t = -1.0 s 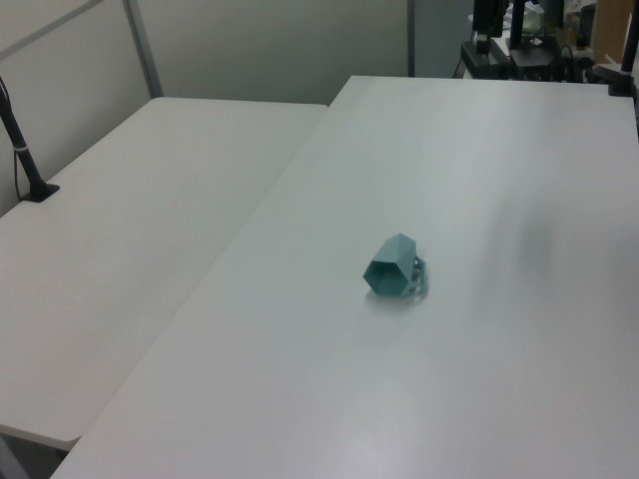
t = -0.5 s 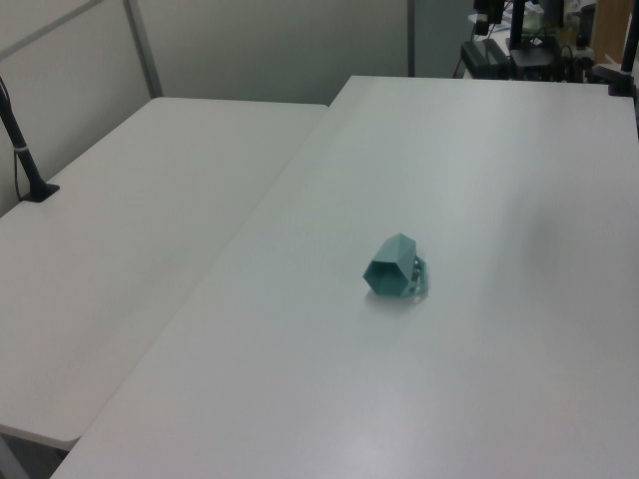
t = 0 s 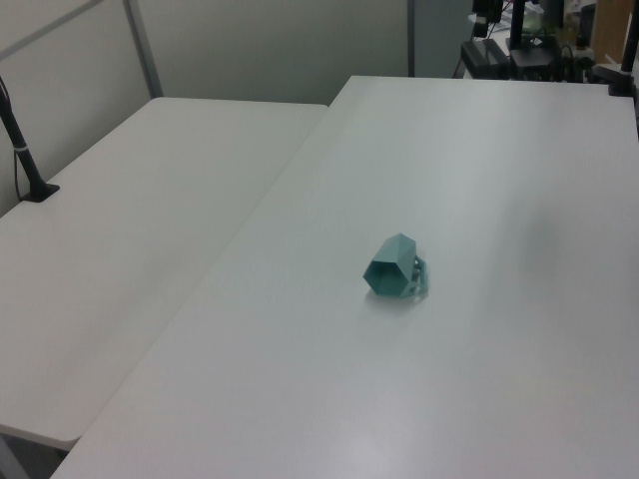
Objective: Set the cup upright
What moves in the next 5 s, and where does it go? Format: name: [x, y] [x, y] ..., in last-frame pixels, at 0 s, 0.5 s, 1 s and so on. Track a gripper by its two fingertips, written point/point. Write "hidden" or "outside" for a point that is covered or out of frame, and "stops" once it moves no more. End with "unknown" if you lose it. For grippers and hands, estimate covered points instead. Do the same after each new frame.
robot gripper: [480, 37]/[494, 23] [446, 96]/[460, 75] [401, 172]/[413, 147] [389, 227]/[399, 199] [385, 265]/[394, 234] [384, 290]/[393, 257] [384, 300]/[392, 266] [385, 297]/[394, 263] [391, 289]/[399, 259] [393, 282]/[399, 262] [391, 275]/[394, 265]

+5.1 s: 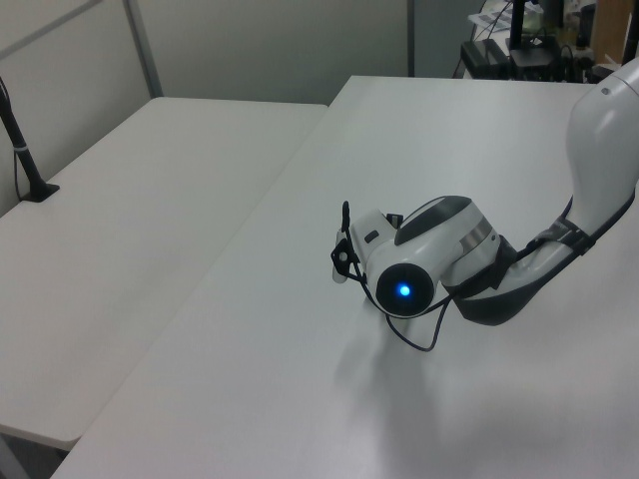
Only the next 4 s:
teal faceted mug: hidden hidden [387, 242] [393, 203] [430, 156] [466, 171] [463, 187] stops
robot gripper: [390, 273]/[393, 265] [389, 272]/[392, 264] [384, 255]/[388, 247] [387, 202]/[392, 195] [431, 143]/[436, 138] [470, 158]/[475, 154] [469, 175]/[479, 170] [462, 176]/[482, 166] [457, 175]/[483, 162]

